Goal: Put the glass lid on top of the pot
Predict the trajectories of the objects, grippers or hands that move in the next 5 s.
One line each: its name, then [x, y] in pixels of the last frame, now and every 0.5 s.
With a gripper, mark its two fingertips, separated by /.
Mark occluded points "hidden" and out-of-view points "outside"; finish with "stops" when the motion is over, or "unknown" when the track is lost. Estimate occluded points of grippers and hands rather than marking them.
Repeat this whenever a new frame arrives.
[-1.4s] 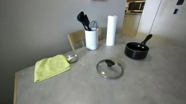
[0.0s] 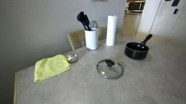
glass lid with black knob: [110, 68] [110, 68] [110, 68] [110, 68] [110, 68] [110, 68] [110, 68] [109, 67] [109, 66] [108, 65] [113, 52]
gripper: [173, 6]/[167, 2] [144, 20]/[139, 16] [137, 23]/[130, 21] [125, 33]/[117, 32] [117, 47]/[108, 48] [119, 48]/[111, 52] [113, 57]/[107, 63] [111, 60]/[105, 66] [108, 63]/[105, 65] [107, 59]/[105, 61] [111, 46]/[108, 48]

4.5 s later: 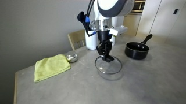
glass lid with black knob: [108, 64] [113, 51] [123, 39] [133, 35] [136, 39] [136, 44] [138, 45] [140, 45] stops
gripper: [107, 58]/[105, 60] [111, 45]/[109, 47] [120, 32]/[119, 34] [131, 31]/[131, 32] [134, 35]/[135, 35] [134, 41]/[135, 41] [136, 41]/[137, 42] [138, 41]/[139, 42] [137, 41]/[139, 43] [137, 38]/[139, 40] [139, 33]/[142, 35]

